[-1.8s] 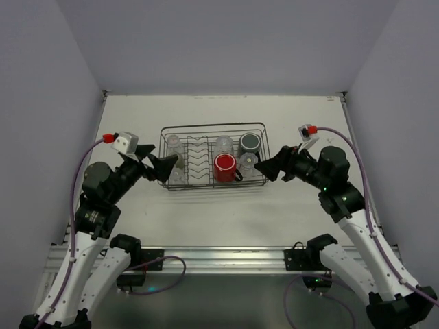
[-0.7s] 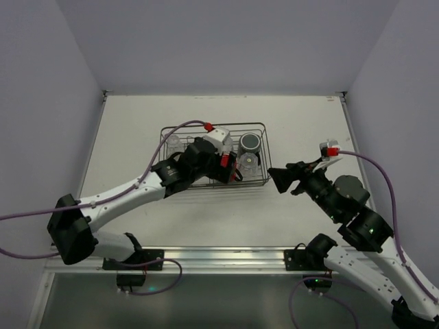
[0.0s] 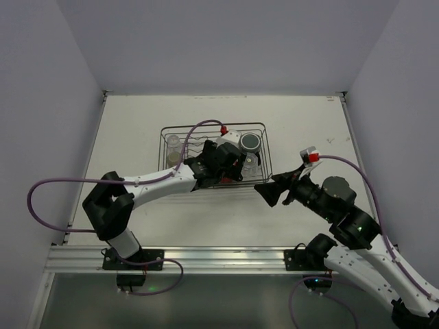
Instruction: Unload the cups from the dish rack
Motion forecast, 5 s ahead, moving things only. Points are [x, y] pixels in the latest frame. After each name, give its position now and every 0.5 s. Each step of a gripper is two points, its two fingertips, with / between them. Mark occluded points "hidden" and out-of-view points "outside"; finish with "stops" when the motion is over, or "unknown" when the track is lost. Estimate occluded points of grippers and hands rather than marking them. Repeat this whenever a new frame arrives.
red mug: [226, 168] [226, 168] [226, 168] [222, 156] [221, 154] [225, 162] [230, 161] [262, 137] [292, 130] [295, 137] [293, 135]
robot's left gripper: [213, 160]/[236, 168] [216, 158]/[239, 163] [217, 158]/[238, 162] [210, 143]/[233, 146] [201, 146]/[218, 151] [212, 153]/[222, 161] [213, 154]/[219, 162] [178, 144]/[195, 151] [172, 172]/[196, 180] [173, 172]/[196, 181] [179, 173]/[203, 181]
robot's right gripper: [255, 185]/[271, 177] [250, 190]/[264, 180] [249, 191]/[264, 180] [246, 187]/[258, 180] [241, 169]/[248, 165] [234, 165]/[233, 163] [232, 159]/[232, 159] [253, 140]/[253, 140] [294, 117]/[295, 117] [286, 131]/[287, 131] [278, 128]/[293, 131]

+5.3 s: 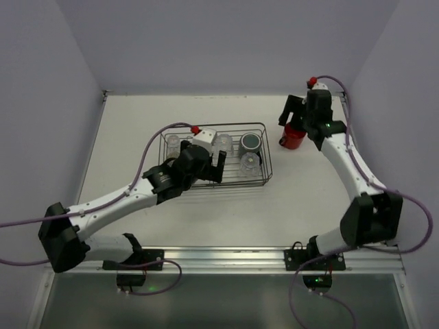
clear glass mug: [224, 146] [224, 146] hidden [211, 140] [211, 151] [210, 154] [218, 155] hidden hidden [309, 172] hidden
robot's left gripper: [198, 160]/[222, 167] [211, 140]/[233, 145] [221, 140]/[235, 145] [199, 132]/[215, 135] [200, 155]/[210, 156] [196, 154]/[204, 156] [205, 155]/[210, 157] [180, 157]/[200, 163] [179, 170]/[199, 178] [189, 171]/[209, 179] [224, 163]/[245, 172]
robot's right gripper: [281, 118]/[299, 123] [266, 154]/[281, 154] [264, 157]/[278, 156] [244, 160]/[252, 159] [223, 166]/[227, 163] [229, 162]/[234, 157] [219, 164]/[219, 164] [274, 143]/[275, 144] [304, 171]/[305, 171] [298, 169]/[305, 170] [288, 147]/[308, 151]

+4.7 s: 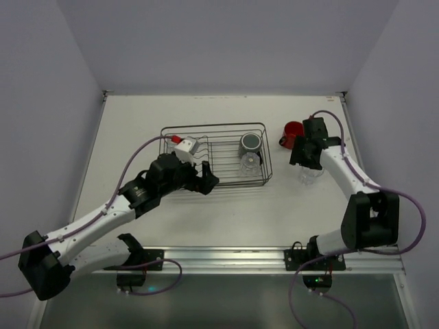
clear glass mug: [250, 164] hidden hidden hidden [239, 153] [236, 159] [244, 160] hidden hidden [313, 164] [313, 165]
robot's left gripper: [198, 172]/[218, 180] [232, 160]/[252, 169] [245, 156]/[266, 166] [239, 160]/[255, 167] [221, 144]/[234, 152] [228, 155]/[236, 162] [227, 155]/[238, 163] [191, 160]/[212, 168] [175, 174]/[197, 185] [175, 175]/[197, 186] [181, 175]/[203, 186]
robot's right gripper: [295, 163]/[310, 167] [282, 156]/[300, 159] [276, 169]/[293, 168] [272, 170]/[287, 168] [262, 166]/[267, 164] [249, 167]/[251, 163] [247, 164]/[246, 164] [289, 143]/[289, 143] [311, 158]/[312, 158] [306, 155]/[307, 155] [304, 161]/[304, 161]

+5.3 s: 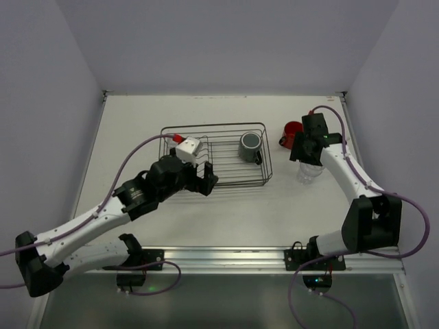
dark gray mug: [250, 147] [250, 147] [250, 147] [250, 147] [240, 141] [221, 133] [230, 152] [232, 149] [255, 140] [321, 124] [329, 140]
robot's left gripper: [196, 168]/[218, 178] [232, 145]/[254, 154] [244, 135]/[266, 142] [241, 137]/[263, 144] [234, 139]/[255, 146] [206, 124]/[224, 128] [221, 140]/[230, 145] [220, 140]/[227, 145] [198, 144]/[211, 150] [156, 166]/[180, 171] [152, 170]/[177, 175]
robot's right gripper: [296, 159]/[311, 162] [289, 148]/[312, 153] [273, 158]/[294, 158] [269, 159]/[289, 158] [267, 158]/[285, 157] [258, 149]/[267, 151] [241, 151]/[245, 151] [235, 146]/[235, 146] [254, 136]/[254, 136] [321, 116]/[322, 116] [322, 132]/[322, 132]

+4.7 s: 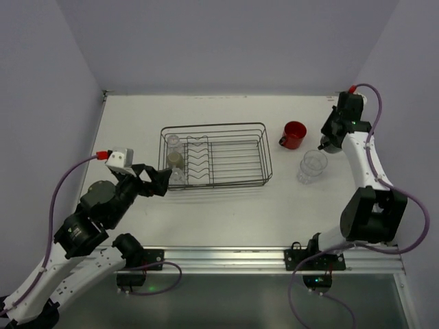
small clear glass: [178, 176] [178, 176] [178, 176] hidden hidden hidden hidden [189, 158] [210, 159] [221, 165] [252, 205]
robot's left gripper: [147, 165]/[172, 169] [153, 169]/[178, 175] [157, 170]/[182, 175] [170, 174]/[188, 177] [170, 172]/[187, 175] [168, 169]/[185, 170] [168, 169]/[181, 169] [181, 143]/[191, 143] [198, 150]/[203, 152] [199, 152]/[211, 155] [168, 159]/[192, 159]
robot's right gripper: [328, 131]/[328, 131] [319, 131]/[319, 131] [312, 129]/[321, 133] [310, 109]/[323, 116] [279, 149]/[283, 150] [271, 154]/[275, 154] [267, 159]/[271, 158] [236, 163]/[240, 160] [218, 167]/[220, 165] [218, 169]/[218, 169] [253, 211]/[253, 211]

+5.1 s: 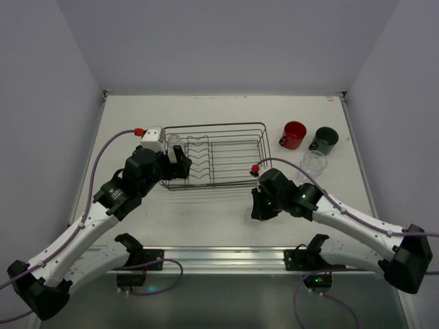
small beige cup: [176, 161] [176, 161] [176, 161] hidden hidden hidden hidden [179, 143] [193, 148] [202, 149] [206, 151]
robot's left gripper: [167, 160]/[191, 161] [157, 162]/[182, 163] [162, 159]/[187, 160] [170, 155]/[188, 154] [167, 156]/[183, 152] [166, 158]/[182, 154] [167, 158]/[182, 154] [165, 145]/[180, 140] [185, 146]/[194, 143] [194, 147]/[199, 144] [196, 149]/[200, 146]
robot's right gripper: [253, 216]/[253, 216] [249, 220]/[251, 219] [241, 215]/[254, 208] [247, 209]/[256, 204] [247, 210]/[256, 205] [246, 211]/[254, 207] [245, 211]/[252, 207] [226, 201]/[233, 197] [200, 177]/[210, 171] [198, 165]/[204, 159] [197, 158]/[198, 157]

